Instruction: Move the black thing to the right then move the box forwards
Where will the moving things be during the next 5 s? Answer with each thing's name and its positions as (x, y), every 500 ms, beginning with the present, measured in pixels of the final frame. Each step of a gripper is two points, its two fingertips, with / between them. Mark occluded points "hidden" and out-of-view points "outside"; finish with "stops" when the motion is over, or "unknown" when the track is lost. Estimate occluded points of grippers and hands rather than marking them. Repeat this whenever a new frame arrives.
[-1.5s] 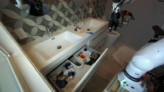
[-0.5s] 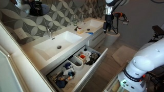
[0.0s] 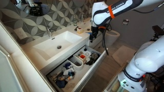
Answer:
gripper: (95, 38)/(92, 42) (94, 44)/(90, 48) (93, 45)/(90, 49) (89, 47)/(85, 50) (86, 50)/(82, 52) (84, 51)/(82, 52) (82, 52)/(82, 52) (81, 53)/(81, 53) (81, 54)/(81, 54) (81, 54)/(81, 54) (82, 55)/(82, 55)

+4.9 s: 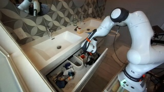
small black object: (79, 55) (79, 55) (79, 55) (79, 55) (79, 55) (79, 55) (79, 55) (80, 54) (81, 53) (83, 52) (85, 53)
gripper: (82, 55)/(82, 55) (81, 56)/(81, 56) (81, 54)/(81, 54) (81, 55)/(80, 55) (80, 54)/(80, 54) (80, 55)/(80, 55) (80, 56)/(80, 56) (80, 56)/(80, 56) (82, 56)/(82, 56) (86, 55)/(86, 55) (85, 53)/(85, 54)

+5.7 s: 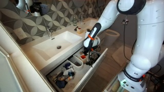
white box with orange interior: (83, 58) (83, 58) (83, 58) (82, 57) (81, 56) (80, 56) (78, 55) stops
gripper: (85, 55)/(85, 55) (87, 58)/(87, 58) (88, 59)/(88, 59) (87, 59)/(87, 59) (85, 59)/(85, 59) (83, 58)/(83, 58) (80, 58)/(80, 58) (81, 58)/(80, 58) (83, 58)/(83, 58) (84, 55)/(84, 55) (83, 53)/(83, 53)

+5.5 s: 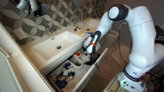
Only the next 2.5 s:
gripper: (81, 54)/(81, 54) (81, 54)/(81, 54) (82, 54)/(82, 54) (84, 54)/(84, 55) (88, 48)/(86, 51) (90, 39)/(85, 44)

